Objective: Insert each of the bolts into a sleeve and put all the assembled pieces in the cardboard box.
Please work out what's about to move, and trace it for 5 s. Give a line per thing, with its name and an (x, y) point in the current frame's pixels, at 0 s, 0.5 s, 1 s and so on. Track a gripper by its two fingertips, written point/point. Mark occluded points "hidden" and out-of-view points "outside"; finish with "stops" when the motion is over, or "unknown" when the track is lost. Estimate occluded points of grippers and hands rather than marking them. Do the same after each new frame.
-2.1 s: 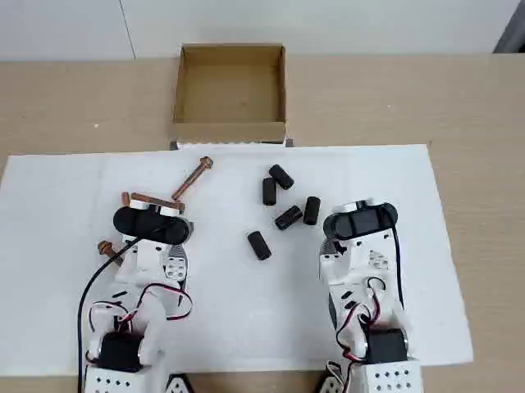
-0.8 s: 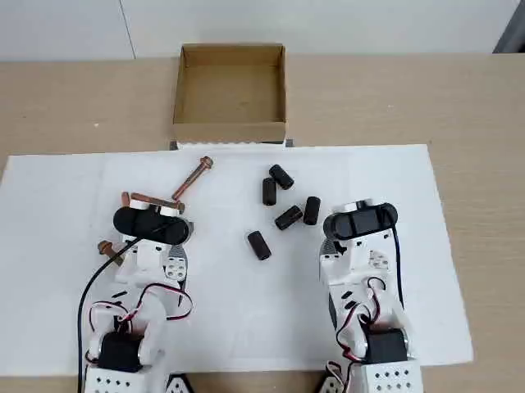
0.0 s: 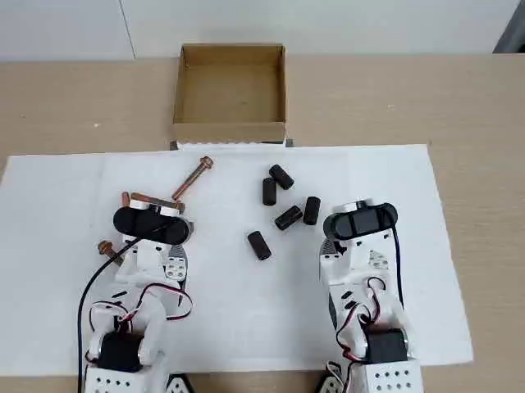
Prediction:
left gripper: (171, 219)/(181, 219) (171, 219)/(181, 219) (165, 216)/(176, 217) (131, 198)/(148, 199) (110, 189)/(145, 194) (109, 185)/(144, 187) (114, 180)/(148, 182) (116, 186)/(148, 188) (115, 203)/(147, 204) (118, 215)/(151, 215) (119, 216)/(152, 216)
right gripper: (331, 224)/(340, 222) (331, 224)/(340, 222) (331, 224)/(340, 222) (331, 224)/(340, 222) (331, 224)/(340, 222) (332, 225)/(342, 223) (334, 229)/(348, 227) (326, 221)/(349, 217) (316, 209)/(344, 204) (304, 203)/(330, 198) (298, 203)/(325, 199)

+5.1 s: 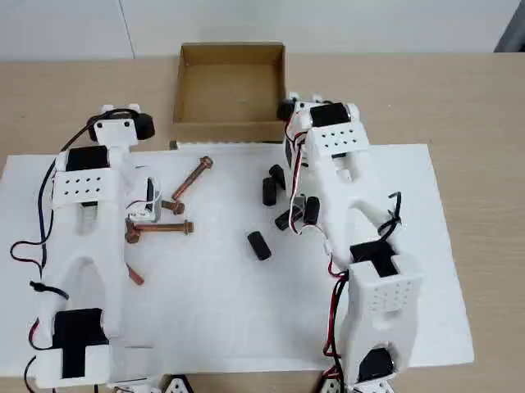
copper bolt: (193, 178) (193, 178) (193, 178) (193, 178) (193, 178) (193, 178) (193, 178) (193, 178) (192, 178) (189, 173) (181, 157)
black sleeve: (312, 210) (311, 210) (310, 209) (329, 204) (348, 205) (348, 213) (348, 213) (348, 213) (348, 213) (350, 206) (357, 206)
left gripper: (119, 216)/(152, 216) (123, 219)/(153, 218) (128, 223)/(155, 220) (138, 192)/(165, 194) (151, 165)/(178, 171) (165, 156)/(190, 162) (175, 160)/(201, 167) (183, 161)/(208, 170) (189, 169)/(206, 178) (188, 165)/(199, 172) (178, 150)/(189, 155)
right gripper: (298, 204)/(324, 200) (298, 205)/(322, 202) (299, 206)/(319, 205) (318, 201)/(338, 200) (338, 202)/(358, 202) (336, 210)/(358, 209) (336, 210)/(358, 209) (336, 210)/(358, 209) (336, 210)/(358, 209) (339, 204)/(360, 203) (345, 205)/(367, 203)

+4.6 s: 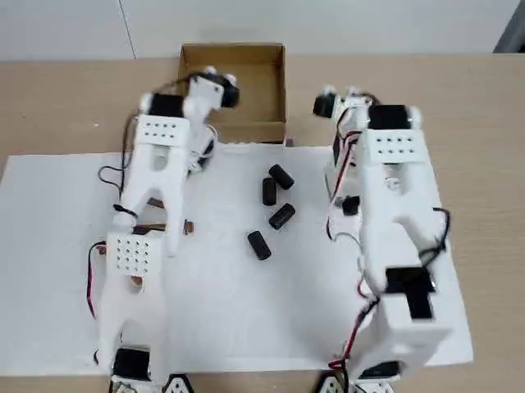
copper bolt: (189, 171) (179, 153) (168, 136) (161, 140) (157, 176) (158, 201) (173, 212) (185, 213) (194, 215) (214, 234) (220, 237)
black sleeve: (351, 205) (358, 206) (366, 207) (367, 207) (363, 206) hidden hidden hidden hidden hidden hidden
left gripper: (188, 164)/(198, 170) (175, 147)/(187, 152) (163, 130)/(176, 134) (154, 135)/(168, 137) (150, 170)/(166, 169) (147, 195)/(164, 189) (156, 205)/(173, 196) (168, 205)/(185, 197) (177, 205)/(193, 199) (199, 226)/(217, 222) (193, 223)/(223, 224)
right gripper: (340, 202)/(361, 201) (347, 205)/(368, 204) (354, 209)/(375, 206) (356, 208)/(377, 205) (324, 205)/(344, 200) (266, 215)/(284, 205) (231, 237)/(247, 224) (217, 251)/(230, 236) (216, 252)/(229, 237) (217, 249)/(231, 233) (219, 248)/(233, 232)

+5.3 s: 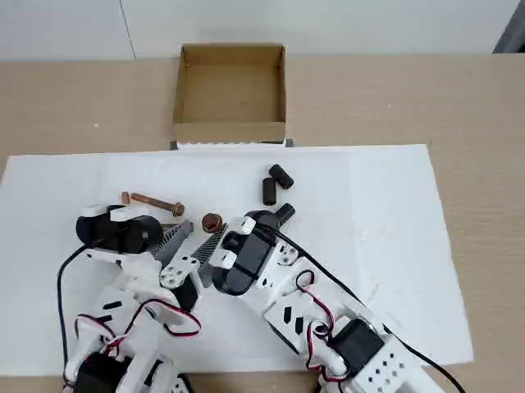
copper bolt: (224, 239) (229, 246) (234, 244) (285, 214) (276, 165) (247, 112) hidden hidden (264, 77) (264, 77) hidden
black sleeve: hidden hidden hidden hidden (266, 142) (247, 112) hidden hidden (263, 75) (263, 75) hidden
left gripper: (189, 222)/(227, 225) (191, 220)/(230, 229) (185, 218)/(208, 219) (136, 209)/(148, 209) (142, 210)/(153, 211) (153, 215)/(164, 216) (158, 217)/(169, 218) stops
right gripper: (221, 247)/(235, 232) (221, 250)/(235, 234) (226, 247)/(240, 233) (275, 213)/(293, 204) (266, 168)/(285, 160) (239, 117)/(256, 108) (229, 97)/(244, 86) (231, 97)/(246, 84) (231, 100)/(254, 79) (242, 113)/(267, 92) (259, 139)/(283, 121)

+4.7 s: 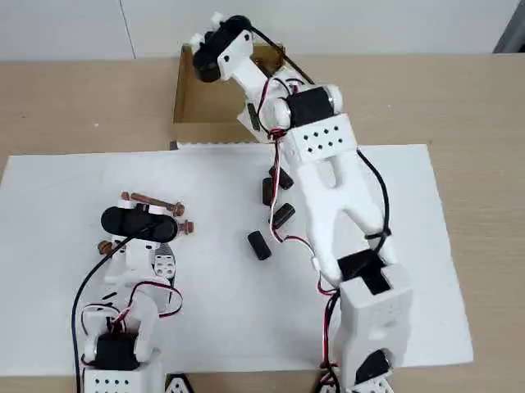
left gripper: (160, 218)/(171, 219) (160, 218)/(171, 219) (160, 218)/(171, 219) (160, 218)/(171, 219) (160, 218)/(171, 219) (160, 218)/(171, 219) (160, 218)/(171, 219) (160, 218)/(171, 219) (157, 218)/(167, 219) (125, 216)/(136, 216) (104, 242)/(116, 235)
right gripper: (249, 120)/(273, 100) (266, 151)/(290, 134) (271, 171)/(294, 157) (270, 179)/(294, 165) (270, 182)/(290, 170) (273, 182)/(289, 171) (278, 169)/(294, 159) (303, 141)/(322, 135) (352, 191)/(372, 188) (375, 246)/(395, 247) (384, 259)/(405, 262)

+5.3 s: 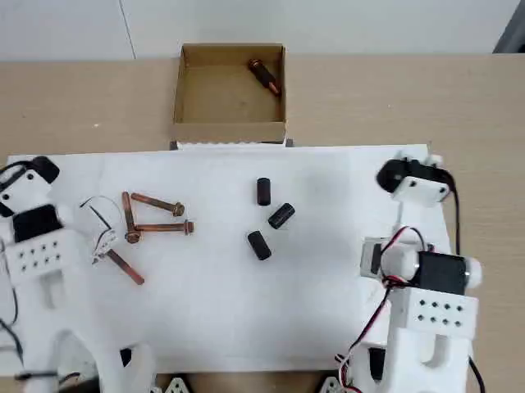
copper bolt: (121, 262) (121, 262) (121, 262) (121, 263) (120, 264) (119, 265) (125, 236) (133, 200) (143, 181) (146, 205) (145, 216)
black sleeve: hidden hidden hidden hidden hidden hidden hidden hidden (390, 240) hidden (277, 237)
left gripper: (94, 261)/(107, 250) (97, 262)/(117, 243) (98, 260)/(122, 243) (100, 263)/(122, 246) (102, 264)/(120, 250) (105, 265)/(118, 254) (114, 235)/(127, 227) (125, 198)/(139, 193) (135, 177)/(152, 173) (135, 197)/(150, 191) (128, 210)/(145, 204)
right gripper: (389, 260)/(409, 264) (395, 260)/(416, 265) (395, 260)/(416, 265) (395, 260)/(416, 265) (395, 260)/(416, 265) (395, 260)/(416, 265) (394, 254)/(415, 258) (392, 246)/(413, 249) (378, 242)/(401, 241) (336, 226)/(355, 220) (271, 245)/(288, 233)

